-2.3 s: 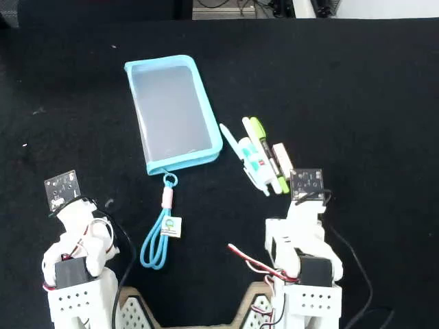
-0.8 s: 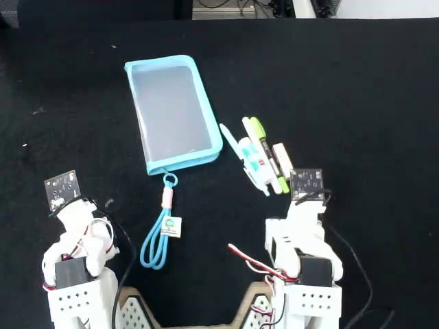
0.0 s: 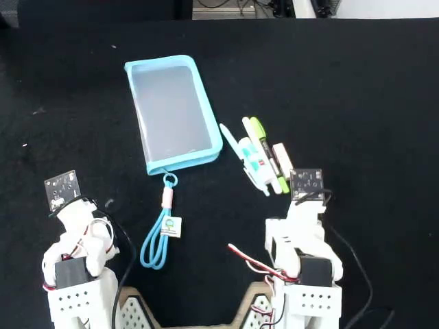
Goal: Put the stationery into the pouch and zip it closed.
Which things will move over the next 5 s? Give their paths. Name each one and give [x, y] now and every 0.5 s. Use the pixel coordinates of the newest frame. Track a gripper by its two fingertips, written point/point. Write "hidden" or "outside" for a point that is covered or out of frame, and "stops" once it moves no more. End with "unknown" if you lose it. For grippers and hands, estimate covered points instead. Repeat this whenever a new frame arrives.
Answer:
left gripper: [84, 213]/[91, 211] [84, 213]/[91, 211] [88, 212]/[95, 210] [99, 210]/[106, 210] [47, 168]/[56, 165] [46, 164]/[62, 157] [63, 174]/[80, 171] [77, 175]/[97, 173] [84, 172]/[110, 168] [84, 171]/[114, 164] [85, 173]/[115, 167]
right gripper: [285, 208]/[292, 208] [285, 208]/[292, 208] [285, 208]/[292, 208] [285, 208]/[292, 208] [280, 203]/[288, 202] [285, 176]/[292, 175] [264, 162]/[280, 154] [219, 172]/[242, 159] [183, 188]/[208, 172] [171, 202]/[195, 186] [170, 204]/[188, 192]

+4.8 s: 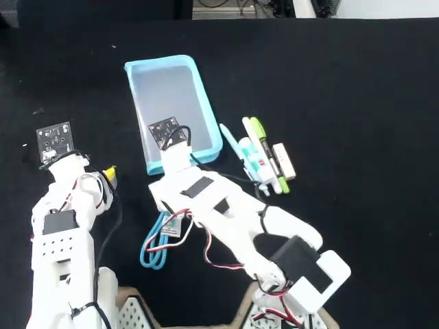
translucent blue zipper pouch: [174, 114] [174, 114] [174, 114] [175, 118] [176, 122] [177, 127] stops
right gripper: [169, 205]/[192, 190] [171, 202]/[181, 195] [171, 194]/[178, 189] [183, 194]/[190, 190] [195, 195]/[202, 191] [207, 195]/[214, 191] [207, 194]/[216, 189] [208, 192]/[220, 185] [207, 193]/[227, 182] [204, 201]/[223, 189] [198, 206]/[216, 194]

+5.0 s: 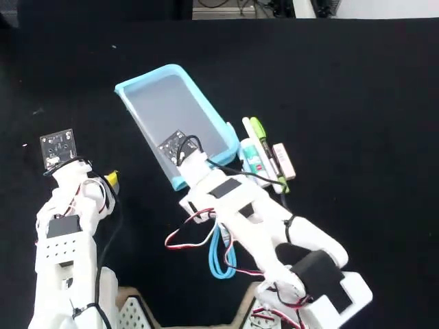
translucent blue zipper pouch: [177, 127] [177, 129] [178, 139] [178, 139] [178, 139] [173, 133] [168, 127] [164, 122] stops
left gripper: [88, 177]/[117, 171] [88, 177]/[117, 171] [88, 177]/[117, 171] [88, 177]/[117, 171] [88, 177]/[117, 171] [87, 176]/[117, 170] [86, 175]/[116, 170] [85, 172]/[119, 166] [96, 168]/[132, 165] [115, 166]/[150, 169] [115, 160]/[150, 163]
right gripper: [198, 206]/[216, 194] [202, 201]/[209, 196] [193, 221]/[202, 215] [193, 219]/[206, 209] [189, 220]/[202, 211] [178, 199]/[188, 191] [167, 178]/[175, 172] [158, 166]/[164, 161] [154, 165]/[161, 159] stops

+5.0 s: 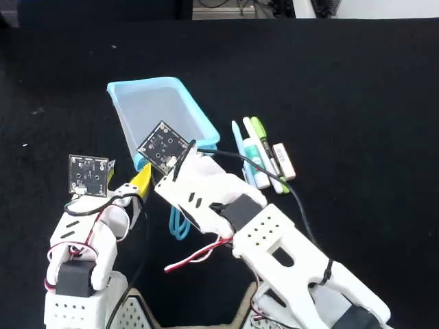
translucent blue zipper pouch: [162, 121] [162, 121] [161, 119] [160, 117] [154, 124] [139, 131] [139, 130] [141, 126] [142, 127] [140, 135] [138, 139]
left gripper: [115, 160]/[150, 163] [107, 159]/[143, 160] [108, 156]/[141, 157] [109, 152]/[138, 153] [104, 149]/[111, 150] [80, 137]/[88, 138] [81, 124]/[89, 124] [88, 111]/[95, 109] [91, 111]/[99, 108] [90, 131]/[97, 128] [89, 137]/[96, 135]
right gripper: [154, 165]/[160, 160] [154, 165]/[160, 160] [154, 165]/[161, 160] [154, 165]/[161, 160] [160, 161]/[167, 156] [184, 145]/[191, 140] [191, 137]/[198, 132] [195, 131]/[202, 126] [194, 131]/[201, 126] [188, 140]/[196, 135] [183, 148]/[201, 135]

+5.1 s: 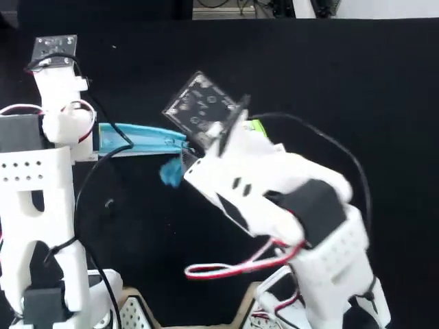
translucent blue zipper pouch: [137, 140] [136, 138] [138, 138] [146, 140] stops
white and green glue stick: hidden [256, 163] [256, 163] [256, 163] [256, 163] [256, 168] [260, 188] [272, 220] [276, 232] stops
left gripper: [89, 137]/[95, 134] [87, 135]/[94, 132] [91, 136]/[97, 133] [100, 139]/[107, 137] [102, 140]/[109, 138] stops
right gripper: [182, 149]/[203, 134] [256, 137]/[281, 129] [250, 141]/[275, 134] [253, 145]/[276, 139] [248, 148]/[269, 143] [242, 155]/[261, 150] [248, 176]/[263, 170] [260, 210]/[274, 204] [263, 223]/[278, 215] stops

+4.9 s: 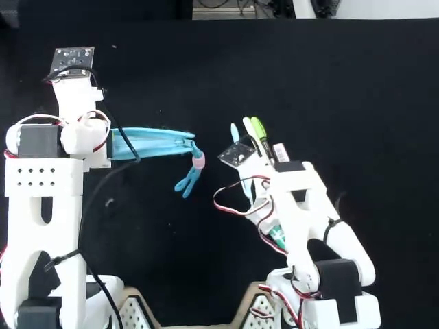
white and green glue stick: [277, 234] [285, 219] [216, 157] [179, 146] [161, 144] [151, 137] [145, 137] [145, 143] [130, 147] stops
right gripper: [264, 225]/[279, 218] [273, 212]/[289, 204] [198, 152]/[214, 136] [160, 141]/[176, 122] [143, 140]/[158, 121] [135, 135]/[151, 116] [129, 136]/[145, 118] [165, 132]/[181, 116] [235, 105]/[254, 95] [248, 122]/[268, 115] [262, 140]/[281, 134]

